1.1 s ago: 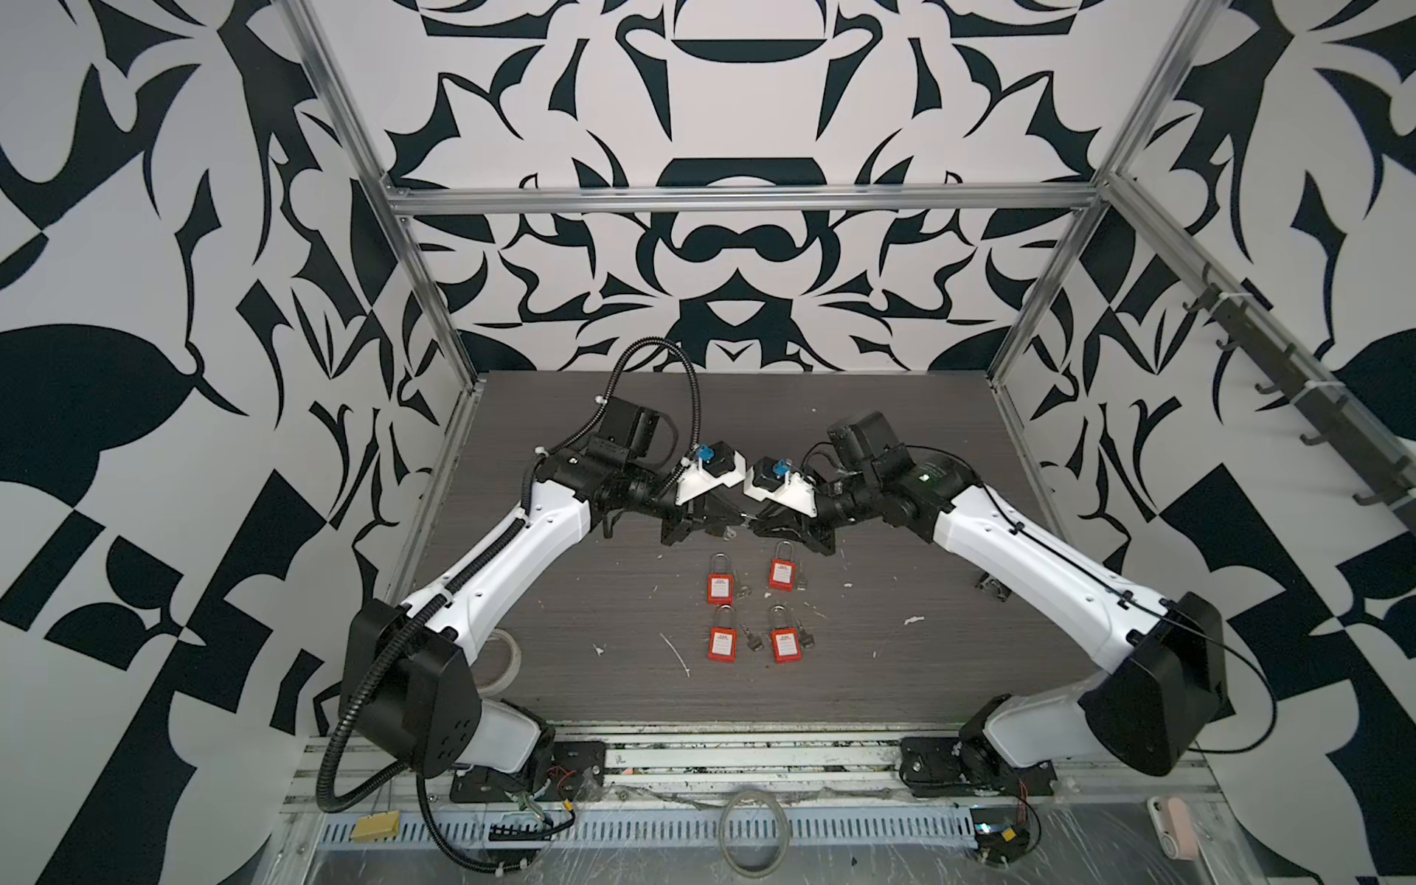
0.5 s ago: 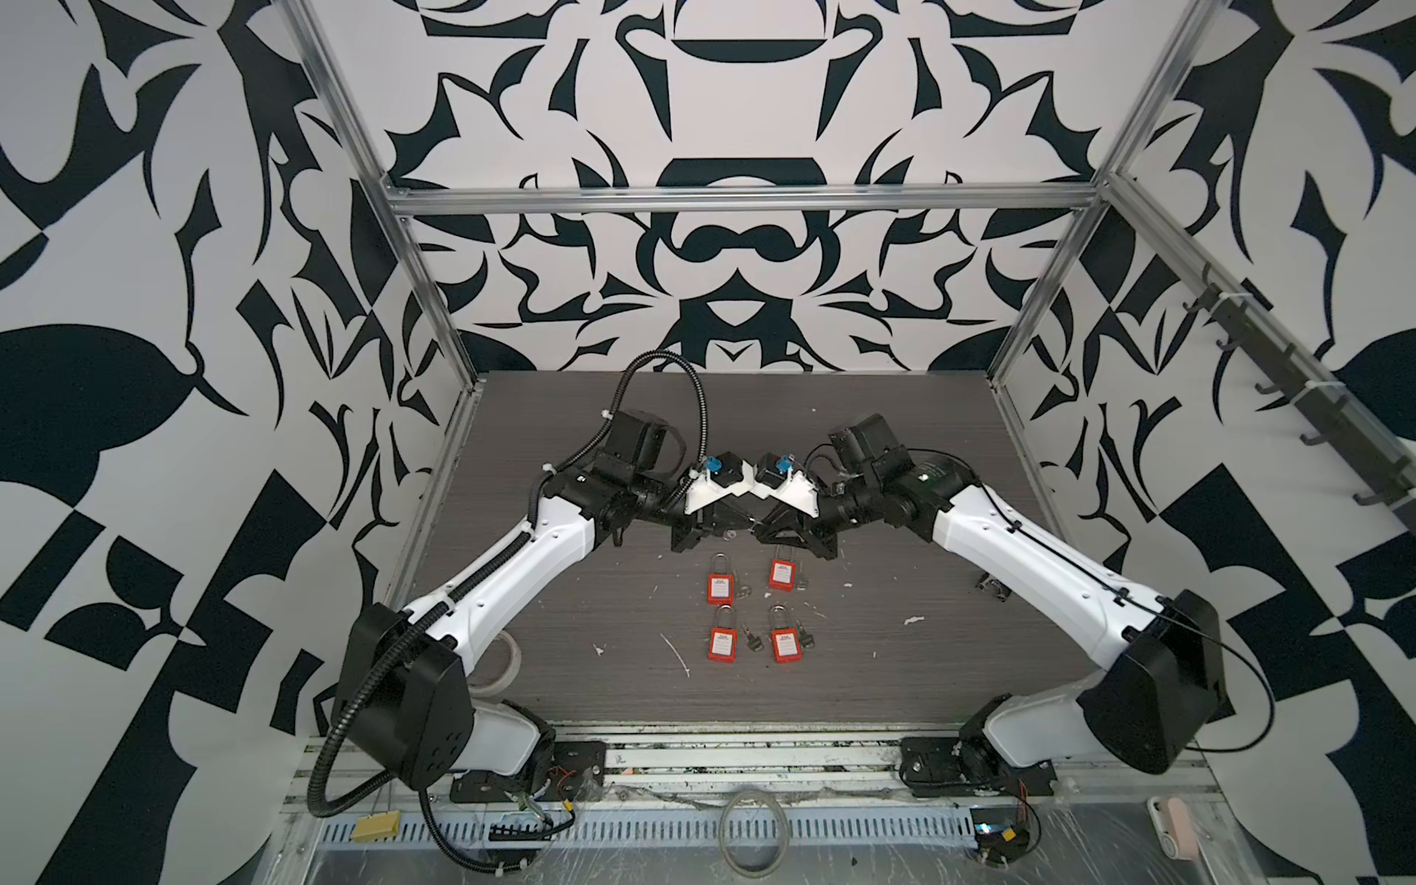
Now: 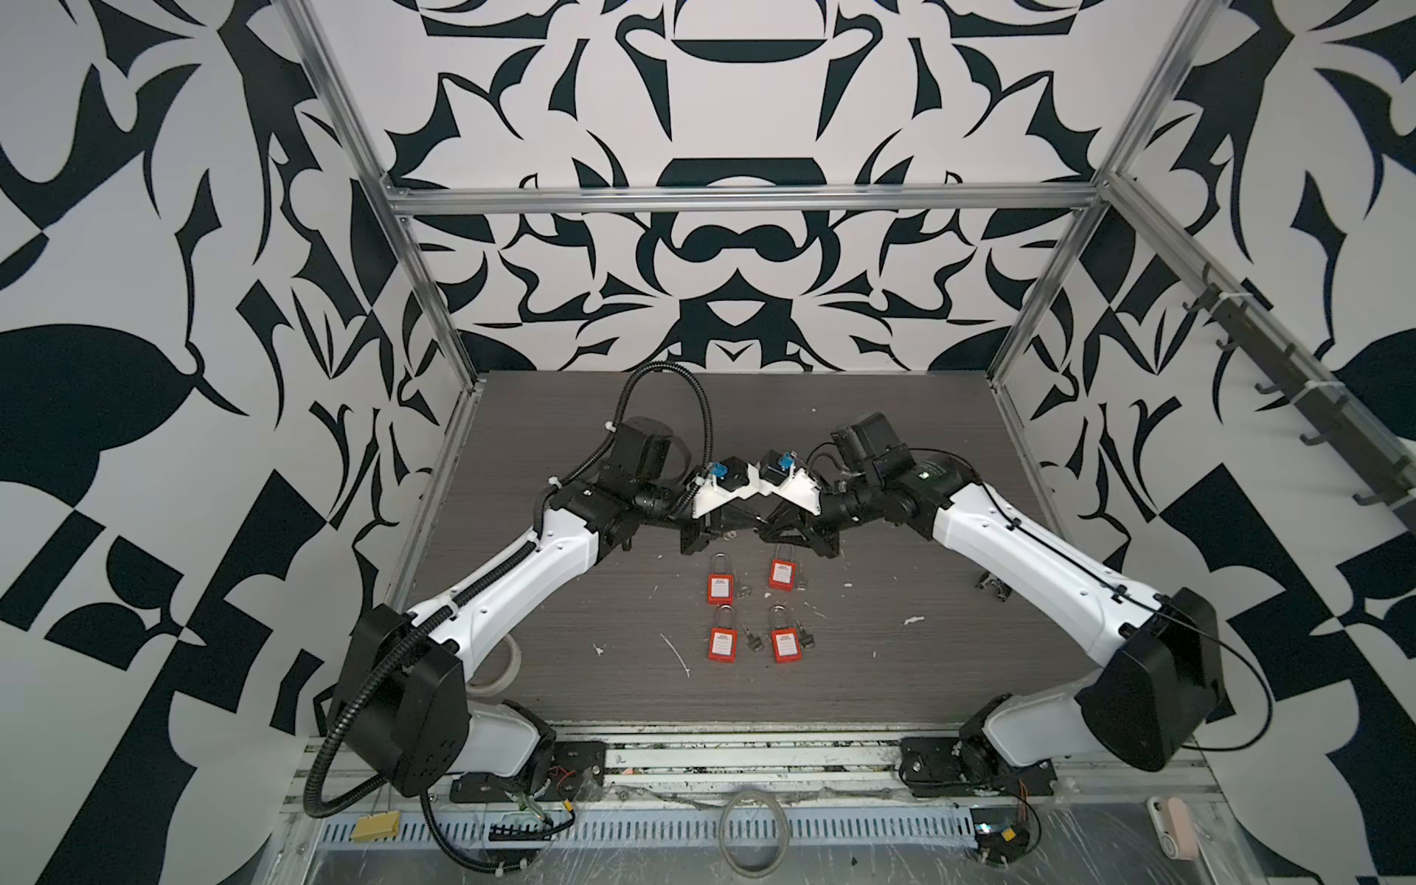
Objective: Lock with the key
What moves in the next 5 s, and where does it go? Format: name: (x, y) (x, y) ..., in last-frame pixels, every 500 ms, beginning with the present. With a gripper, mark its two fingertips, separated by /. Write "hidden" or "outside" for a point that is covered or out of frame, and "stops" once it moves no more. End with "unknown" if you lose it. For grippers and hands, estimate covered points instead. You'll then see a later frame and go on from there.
robot's left gripper: (762, 522)/(763, 526) (765, 517)/(765, 521) (763, 524)/(762, 528) (764, 526)/(764, 529) (767, 527)/(766, 530) (768, 525)/(768, 528) (768, 500)/(767, 503) (759, 508)/(759, 510) (766, 530)/(766, 532) (769, 528)/(769, 531) (774, 490)/(776, 519)
robot's right gripper: (759, 535)/(760, 528) (776, 539)/(780, 511) (800, 543)/(803, 530) (794, 548)/(796, 537) (794, 549)/(794, 545) (792, 549)/(792, 548) (808, 584)/(808, 583) (821, 569)/(822, 569) stops

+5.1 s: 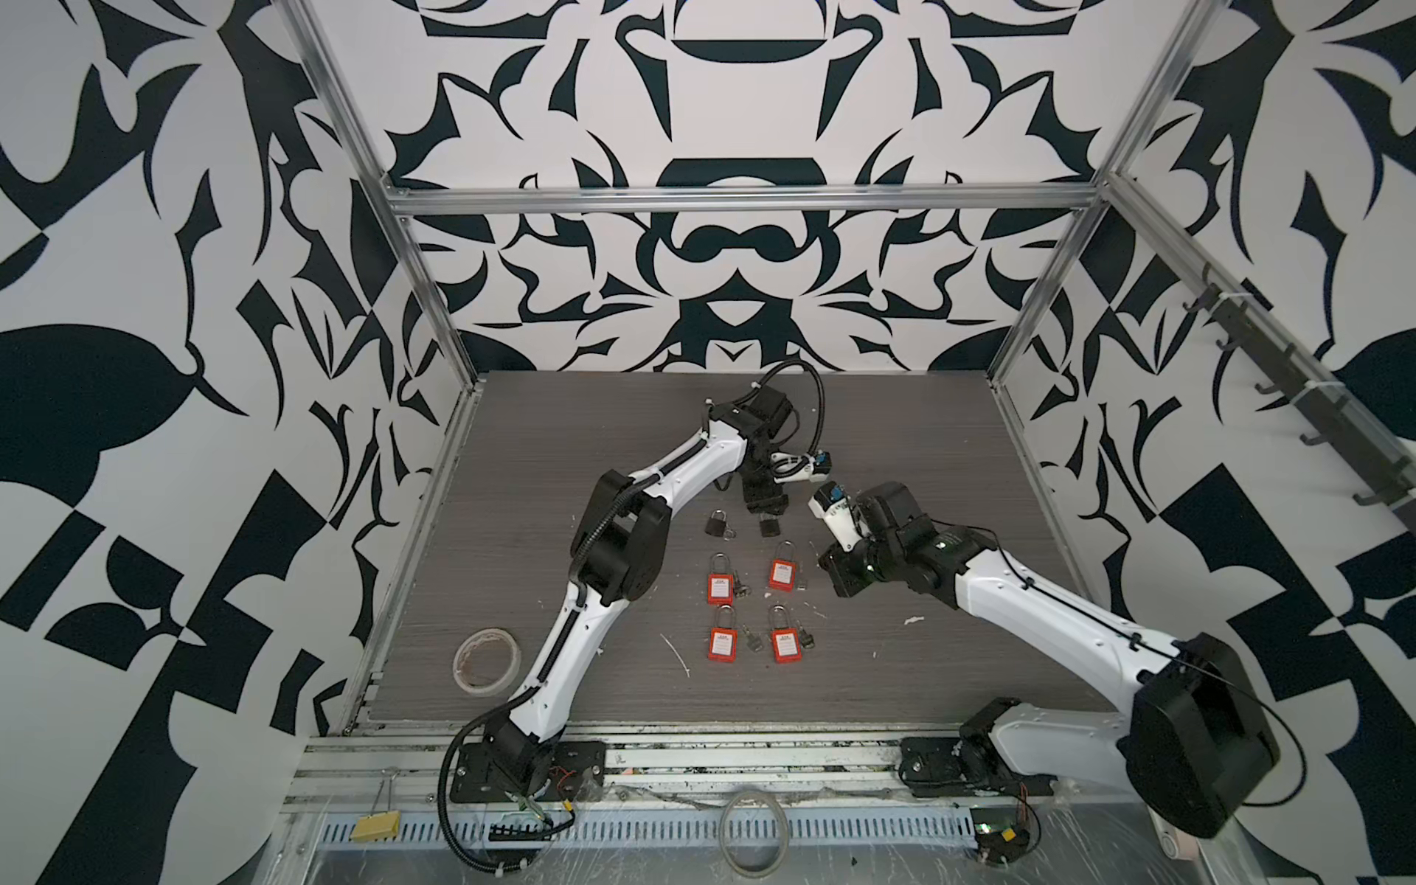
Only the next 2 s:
robot's left gripper: (775, 480)/(779, 510) (701, 411)/(724, 440) (633, 477)/(663, 498) (555, 507)/(607, 510) (555, 515)/(606, 520)
robot's right gripper: (821, 562)/(822, 562) (796, 525)/(797, 525) (779, 521)/(808, 514) (863, 515)/(918, 503) (889, 518)/(944, 515)

